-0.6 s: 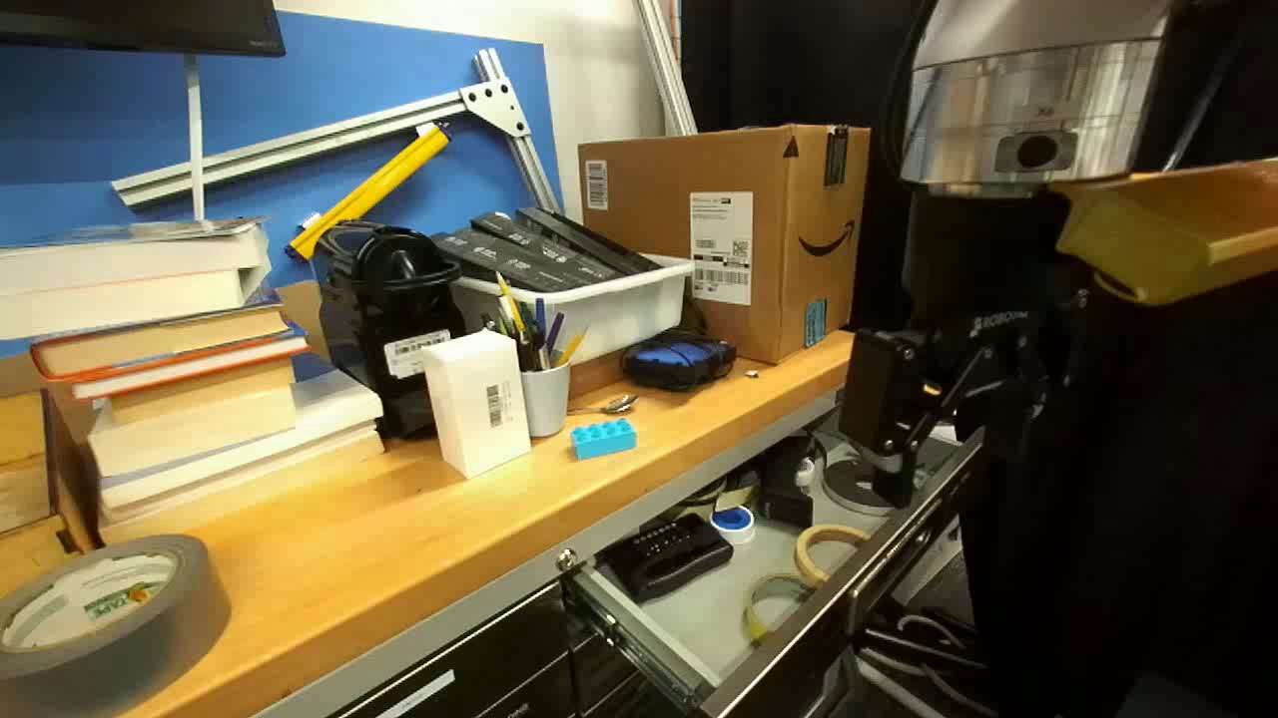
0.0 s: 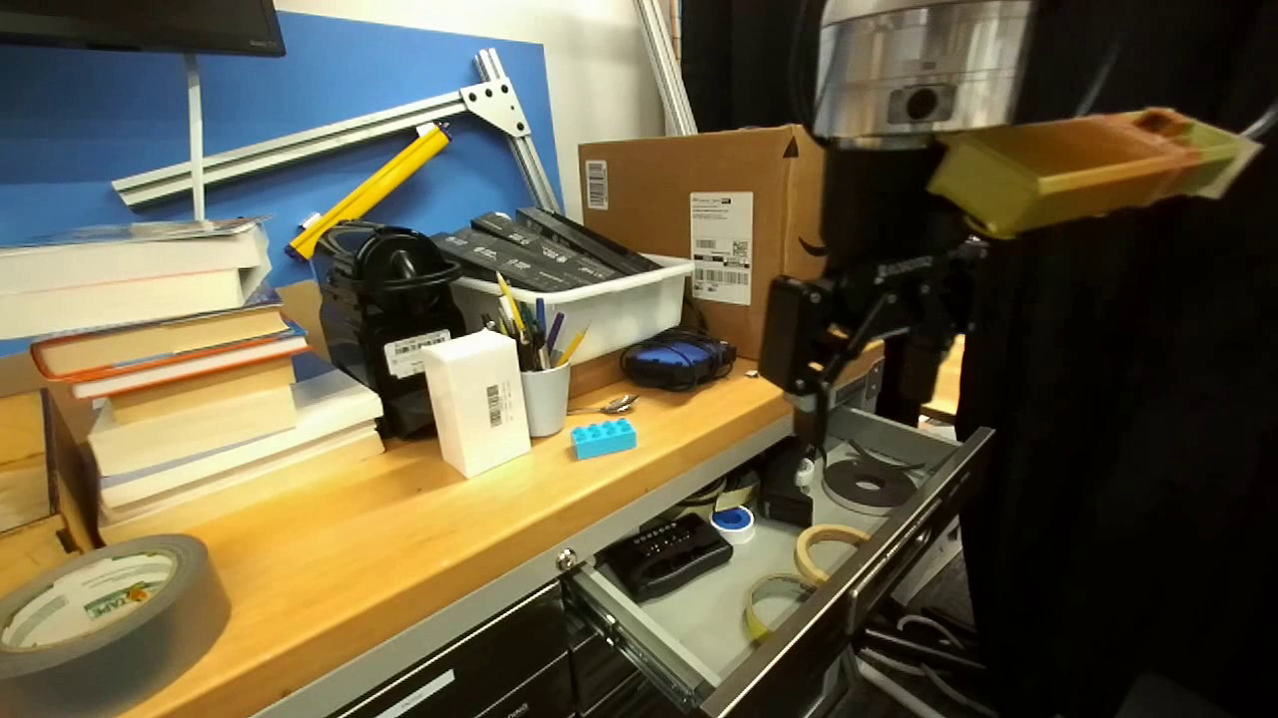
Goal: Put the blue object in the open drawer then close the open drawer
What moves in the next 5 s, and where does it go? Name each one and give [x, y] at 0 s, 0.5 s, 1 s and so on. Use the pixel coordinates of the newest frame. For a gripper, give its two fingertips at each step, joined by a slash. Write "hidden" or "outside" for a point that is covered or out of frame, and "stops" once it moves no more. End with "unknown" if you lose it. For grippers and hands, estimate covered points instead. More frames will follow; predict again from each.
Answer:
blue toy brick: [603, 439] [603, 439] [603, 439] [603, 439] [618, 441] [705, 458] [798, 499] [787, 581] [783, 608] [779, 607] [737, 582]
grey metal drawer with black front: [785, 552] [785, 552] [785, 552] [785, 552] [785, 552] [785, 552] [785, 552] [785, 552] [785, 552] [781, 551] [745, 540]
gripper: [916, 397]/[819, 437] [724, 377]/[637, 407] [651, 411]/[573, 438] [642, 418]/[567, 442] [643, 429]/[587, 445] [732, 429]/[675, 448] [832, 490]/[772, 511] [840, 527]/[760, 549] [929, 510]/[843, 543] [1004, 624]/[922, 677] [928, 623]/[839, 653]

